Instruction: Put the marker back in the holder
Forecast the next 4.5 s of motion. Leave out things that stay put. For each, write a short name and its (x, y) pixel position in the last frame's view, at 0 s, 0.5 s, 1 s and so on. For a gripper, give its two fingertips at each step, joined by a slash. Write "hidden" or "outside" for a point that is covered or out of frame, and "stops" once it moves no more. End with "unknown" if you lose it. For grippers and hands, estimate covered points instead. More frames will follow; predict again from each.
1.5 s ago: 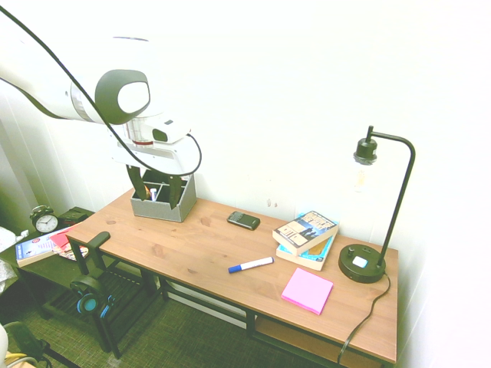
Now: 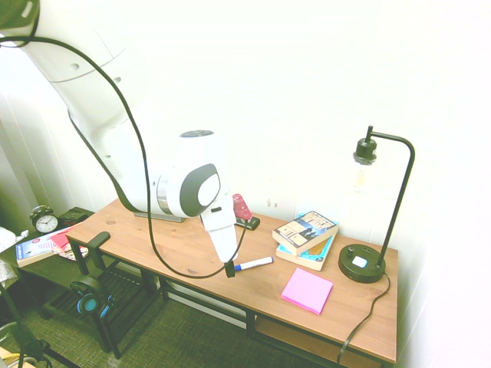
white marker with blue cap: (251, 265) (251, 265) (251, 266) (252, 266) (245, 254) (198, 180) (158, 161) (164, 167) (169, 174) (174, 183)
gripper: (231, 274)/(225, 252) (237, 276)/(229, 253) (241, 274)/(235, 259) (239, 271)/(237, 266) (238, 259)/(237, 258) (179, 172)/(179, 171) (144, 157)/(144, 155) (148, 171)/(149, 169) (155, 174)/(156, 172) (155, 174)/(156, 166)

